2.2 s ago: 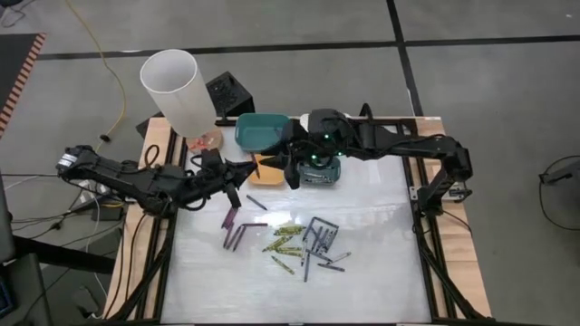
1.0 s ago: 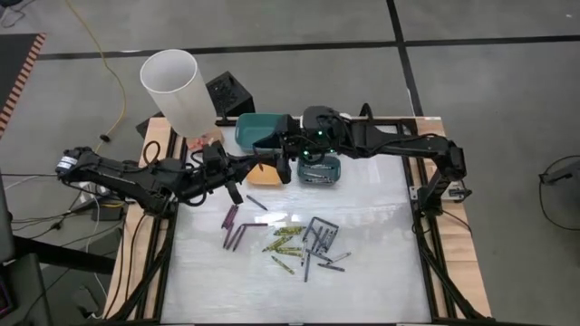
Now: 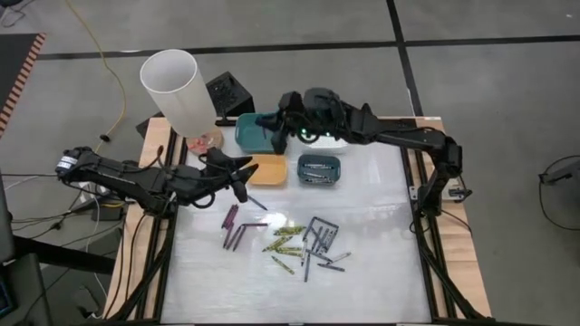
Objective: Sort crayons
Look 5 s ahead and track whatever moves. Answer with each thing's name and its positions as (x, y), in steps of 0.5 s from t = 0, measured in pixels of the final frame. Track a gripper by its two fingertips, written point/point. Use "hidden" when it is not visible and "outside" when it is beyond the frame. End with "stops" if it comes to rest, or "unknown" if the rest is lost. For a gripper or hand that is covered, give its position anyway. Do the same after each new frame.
purple crayon: (263, 128) (272, 131) (277, 135) stops
purple crayon: (255, 225) (255, 225) (255, 225) (255, 225) (255, 225) (255, 225) (255, 225) hidden hidden (258, 176) (256, 165)
robot's left gripper: (252, 157)/(258, 163) (243, 165)/(251, 170) (236, 170)/(244, 175) (226, 182)/(234, 187) (244, 204)/(248, 213) (258, 214)/(260, 223) (255, 222)/(257, 230) (255, 224)/(255, 224) (269, 206)/(269, 206) (260, 167)/(260, 167) (259, 157)/(259, 157)
robot's right gripper: (258, 119)/(258, 119) (264, 125)/(264, 125) (272, 123)/(275, 120) (268, 116)/(273, 111) (300, 90)/(305, 82) (331, 99)/(336, 90) (330, 106)/(335, 98) (330, 106)/(335, 98) (326, 113)/(331, 104) (286, 152)/(288, 140) (266, 174)/(267, 163)

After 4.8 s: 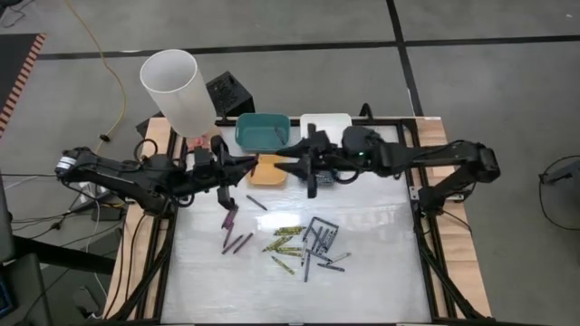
purple crayon: (255, 165) (259, 165) (263, 166) (268, 164) (270, 157) (281, 129) (275, 129) hidden hidden hidden (277, 136)
robot's left gripper: (257, 158)/(257, 158) (260, 158)/(260, 158) (266, 160)/(266, 160) (270, 160)/(270, 160) (269, 155)/(270, 158) (249, 149)/(257, 157) (238, 166)/(245, 173) (239, 178)/(245, 185) (234, 182)/(239, 188) (228, 198)/(232, 205) (233, 215)/(236, 222)
robot's right gripper: (274, 166)/(275, 155) (265, 174)/(266, 159) (260, 173)/(262, 159) (260, 169)/(261, 165) (264, 159)/(264, 159) (277, 131)/(277, 131) (273, 132)/(273, 132) (267, 133)/(268, 133) (272, 132)/(275, 130) (266, 129)/(269, 126) (303, 156)/(305, 150)

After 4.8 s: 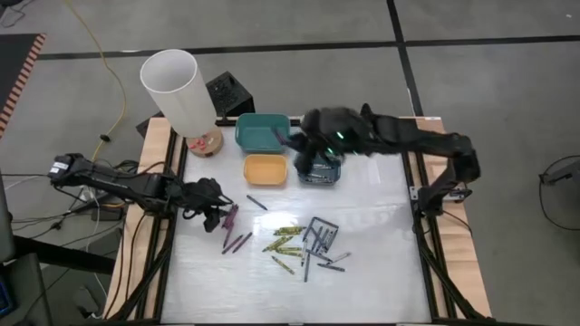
robot's left gripper: (227, 206)/(229, 214) (239, 228)/(241, 237) (244, 231)/(246, 239) (238, 233)/(241, 241) (225, 225)/(229, 233) (224, 219)/(229, 226) (241, 227)/(244, 238) (244, 228)/(248, 239) (243, 232)/(247, 241) (244, 238)/(244, 238) (260, 238)/(260, 239)
robot's right gripper: (288, 142)/(290, 137) (317, 183)/(320, 177) (323, 196)/(326, 190) stops

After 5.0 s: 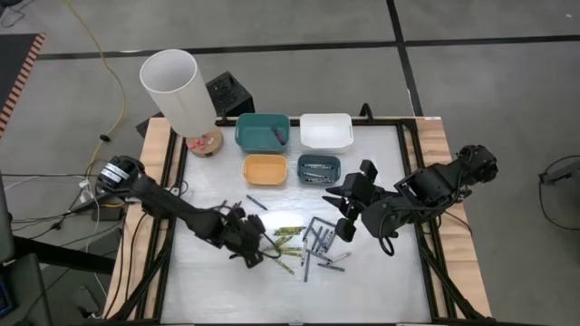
purple crayon: hidden (271, 196) (270, 174) (263, 160) (266, 151) (265, 148) (266, 146) (267, 143) (268, 136) (268, 128) (269, 124)
purple crayon: hidden (230, 225) (233, 225) (242, 225) (256, 227) (267, 229) (273, 231) stops
robot's left gripper: (260, 238)/(260, 239) (272, 191)/(272, 192) (275, 162)/(275, 163) (264, 150)/(264, 151) (267, 142)/(267, 143) (267, 137)/(267, 137) (268, 136)/(268, 136) (270, 138)/(270, 138) (266, 133)/(270, 141) (240, 128)/(250, 138) (234, 136)/(244, 145)
robot's right gripper: (325, 197)/(328, 191) (326, 197)/(328, 191) (304, 190)/(308, 184) (272, 174)/(280, 160) (268, 162)/(274, 148) (263, 156)/(268, 142) (258, 154)/(262, 144) (261, 150)/(261, 150) (265, 140)/(265, 140) (268, 119)/(268, 119) (265, 129)/(265, 129)

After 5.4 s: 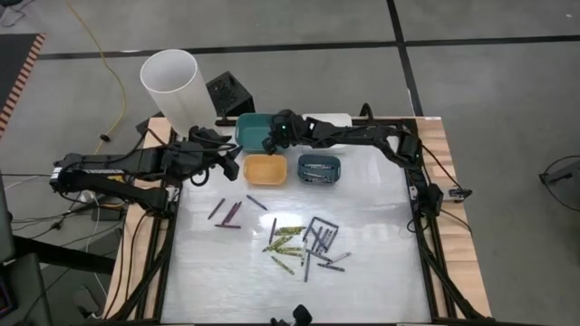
purple crayon: (216, 209) (216, 209) (216, 209) (216, 209) hidden hidden hidden hidden hidden hidden (250, 177)
robot's left gripper: (232, 137)/(242, 145) (232, 137)/(242, 145) (230, 150)/(239, 159) (232, 182)/(240, 192) (233, 207)/(240, 217) (219, 201)/(228, 208) (212, 204)/(220, 211) (210, 210)/(217, 215) (215, 212)/(215, 212) (228, 204)/(228, 204) (251, 178)/(252, 178)
robot's right gripper: (271, 134)/(272, 133) (277, 133)/(279, 131) (272, 125)/(275, 123) (299, 93)/(302, 90) (328, 132)/(329, 128) (325, 152)/(326, 148) (313, 160)/(314, 156) (313, 158)/(314, 154) (313, 158)/(314, 154) (313, 158)/(314, 154) (306, 159)/(308, 156)

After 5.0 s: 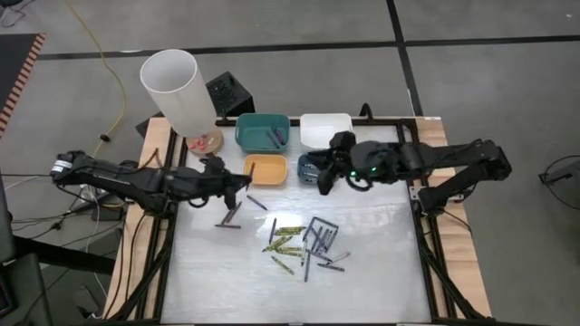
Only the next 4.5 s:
purple crayon: (250, 177) (254, 168) (258, 170) (262, 171) (266, 173) (267, 172) (267, 170) (275, 134) (274, 130) hidden
robot's left gripper: (251, 178)/(252, 178) (255, 168)/(255, 169) (257, 172)/(257, 172) (257, 169)/(257, 170) (268, 174)/(268, 175) (268, 174)/(268, 174) (268, 176)/(269, 178) (261, 179)/(266, 185) (258, 176)/(263, 182) (247, 164)/(252, 169)
robot's right gripper: (306, 159)/(308, 156) (269, 177)/(272, 169) (259, 174)/(264, 163) (259, 170)/(263, 159) (260, 171)/(264, 160) (263, 165)/(265, 162) (264, 163)/(264, 163) (273, 130)/(273, 130) (272, 124)/(272, 124) (277, 129)/(279, 128)

